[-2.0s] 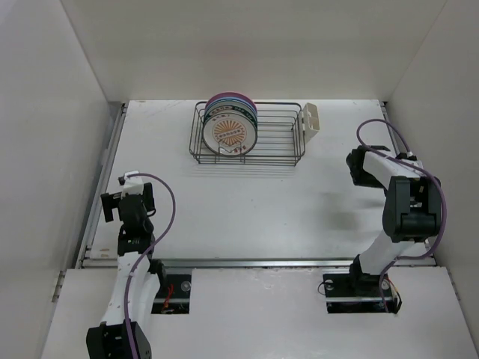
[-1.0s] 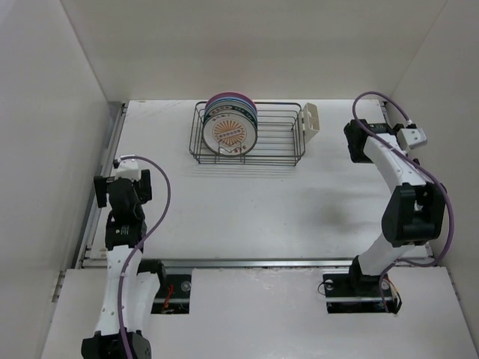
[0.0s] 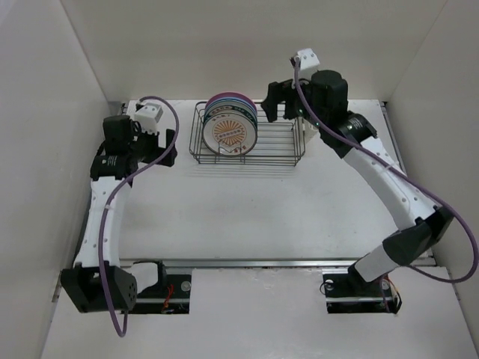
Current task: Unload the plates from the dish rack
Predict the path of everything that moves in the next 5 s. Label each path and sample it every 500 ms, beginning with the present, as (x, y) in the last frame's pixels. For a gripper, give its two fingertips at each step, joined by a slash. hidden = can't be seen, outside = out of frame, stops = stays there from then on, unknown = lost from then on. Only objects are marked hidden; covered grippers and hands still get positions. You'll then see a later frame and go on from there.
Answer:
orange sunburst plate: (230, 134) (230, 134) (230, 134) (229, 133) (233, 118) (239, 123) (230, 197) (230, 201) stops
robot's left gripper: (149, 146)/(177, 153) (177, 126)/(187, 127) (193, 141)/(200, 142) (195, 142)/(197, 142) (196, 141)/(197, 140) (196, 141)/(197, 141) (196, 141)/(197, 140) (194, 136)/(203, 137) (204, 108)/(217, 114) (210, 112)/(217, 116) (213, 115)/(215, 117)
robot's right gripper: (263, 103)/(289, 94) (240, 124)/(247, 119) (243, 119)/(249, 115) (245, 121)/(247, 119) (251, 109)/(253, 107) (259, 97)/(259, 97) (239, 178)/(240, 178) (237, 180)/(247, 172) (251, 145)/(264, 140) (272, 134)/(289, 133) (291, 137)/(309, 140)

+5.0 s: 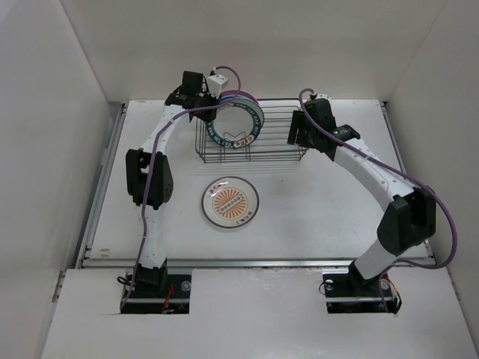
plate with green lettered rim: (234, 124) (234, 125) (233, 125) (232, 123) (233, 119) (236, 124) (231, 181) (227, 205) stops
robot's left gripper: (213, 115)/(215, 117) (202, 111)/(217, 119) (184, 114)/(201, 116) (198, 135)/(202, 135) stops
robot's right gripper: (291, 137)/(310, 140) (276, 137)/(294, 136) (256, 121)/(265, 118) (257, 120)/(258, 120) (262, 109)/(262, 108) (264, 97)/(264, 97) (248, 159)/(248, 159) (244, 175)/(254, 168) (243, 98)/(257, 94) (249, 109)/(254, 108) (252, 111)/(257, 110)

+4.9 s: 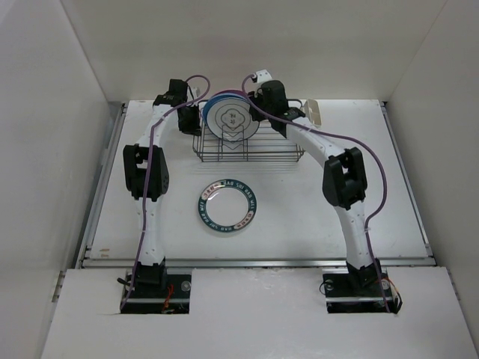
white plate with flower outline: (233, 119) (232, 120) (230, 117) (235, 116) (229, 150) (229, 194) (226, 206) stops
blue plate: (228, 114) (231, 116) (231, 116) (231, 116) (231, 116) (231, 116) (231, 116) (231, 115) (231, 114) (228, 108) (240, 91)
robot's right gripper: (251, 110)/(256, 109) (252, 113)/(257, 112) (256, 114)/(256, 114) (269, 89)/(270, 89) (255, 144)/(255, 144) (248, 181)/(250, 179) (242, 141)/(255, 133) (244, 102)/(255, 98) (244, 99)/(249, 98) (251, 101)/(251, 101) (269, 77)/(269, 77)

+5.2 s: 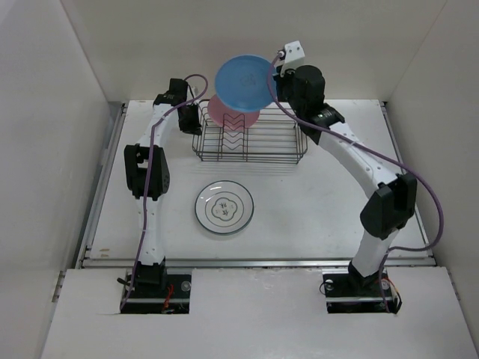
blue plate: (245, 83) (265, 168) (279, 192) (285, 190) stops
pink plate: (234, 109) (234, 109) (234, 109) (234, 109) (234, 109) (233, 108) (231, 104) (241, 88) (262, 122) (284, 184) (285, 189)
robot's left gripper: (201, 134)/(202, 134) (201, 134)/(202, 134) (201, 134)/(202, 134) (201, 134)/(202, 134) (201, 134)/(202, 134) (201, 135)/(202, 134) (201, 134)/(202, 134) (201, 134)/(202, 134) (201, 134)/(202, 134) (202, 136)/(203, 136) (203, 143)/(208, 142)
robot's right gripper: (278, 77)/(278, 77) (299, 165)/(299, 165) (306, 192)/(306, 192) (309, 185)/(316, 184) (276, 138)/(300, 132) (243, 109)/(264, 104) (257, 109)/(257, 109) (272, 72)/(272, 72) (294, 146)/(294, 146) (313, 194)/(313, 194) (304, 188)/(325, 191)

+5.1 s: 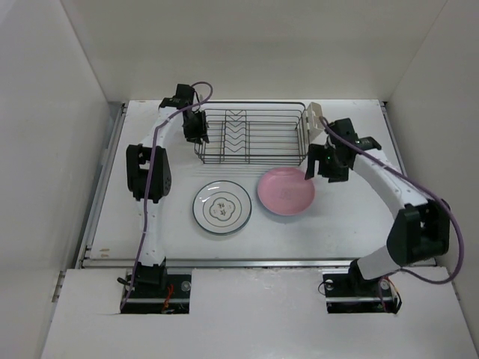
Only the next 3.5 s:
robot's left gripper: (203, 143)/(208, 142) (197, 129)/(205, 128) (178, 114)/(190, 113) (156, 114)/(169, 113) (145, 116)/(160, 113) (117, 115)/(136, 109) (120, 118)/(139, 112) (122, 120)/(141, 114)
robot's right gripper: (306, 178)/(328, 181) (349, 136)/(378, 146) (303, 187)/(328, 191) (297, 193)/(321, 195) (335, 139)/(362, 150) (385, 132)/(410, 150) (390, 130)/(416, 151) (395, 131)/(420, 152)

